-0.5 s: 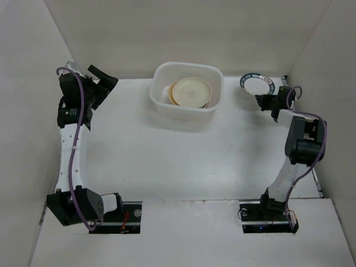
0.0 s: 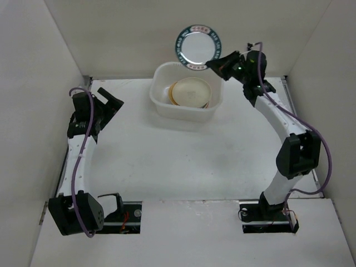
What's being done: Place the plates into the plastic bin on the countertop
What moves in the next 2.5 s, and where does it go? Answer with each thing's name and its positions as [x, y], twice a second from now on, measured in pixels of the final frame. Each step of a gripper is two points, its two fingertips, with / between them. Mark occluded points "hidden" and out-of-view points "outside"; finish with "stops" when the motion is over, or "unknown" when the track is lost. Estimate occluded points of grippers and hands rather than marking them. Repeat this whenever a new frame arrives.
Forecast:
white plate with teal rim: [198, 47] [194, 68] [190, 89] [189, 95] stops
robot's left gripper: [109, 117]/[122, 102] [108, 125]/[121, 110] [109, 126]/[122, 111] [112, 122]/[127, 108] [96, 130]/[111, 115] [93, 131]/[107, 115]
robot's right gripper: [209, 63]/[209, 63] [199, 99]/[199, 99] [202, 84]/[216, 92] [253, 104]/[272, 114] [279, 132]/[298, 146] [283, 133]/[301, 148]

